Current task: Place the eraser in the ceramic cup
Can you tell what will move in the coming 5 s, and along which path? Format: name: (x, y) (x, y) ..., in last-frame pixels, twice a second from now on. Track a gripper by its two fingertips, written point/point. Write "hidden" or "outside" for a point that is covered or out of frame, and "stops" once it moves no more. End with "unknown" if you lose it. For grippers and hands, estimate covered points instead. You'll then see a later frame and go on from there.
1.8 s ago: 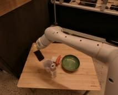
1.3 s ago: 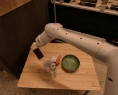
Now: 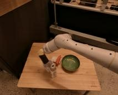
black eraser: (44, 58) (43, 58) (43, 59) (43, 59) (43, 59) (42, 59) (42, 60) (41, 60) (40, 61) stops
robot's right gripper: (40, 53)/(38, 54) (45, 53)/(43, 54) (46, 55)/(44, 55) (45, 55)/(43, 56) (42, 55)/(40, 56) (41, 55)/(39, 56) (39, 55)/(37, 56) (37, 55)/(35, 56) (36, 56)/(34, 57) (36, 55)/(34, 56) (37, 54)/(35, 55)

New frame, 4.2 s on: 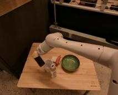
robot's right gripper: (36, 56)/(34, 57) (36, 54)/(35, 56) (38, 54)/(36, 55) (41, 55)/(40, 56) (42, 55)/(41, 56) (42, 55)/(39, 58) (41, 55)/(39, 58) (39, 57)/(39, 58) (38, 59)/(37, 59) (35, 59)/(34, 60) (36, 59)/(36, 60)

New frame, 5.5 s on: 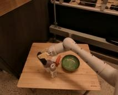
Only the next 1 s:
black eraser: (42, 59) (44, 59) (46, 60)
robot's right gripper: (40, 56)/(39, 57) (44, 57)/(44, 57) (45, 57)/(45, 59)

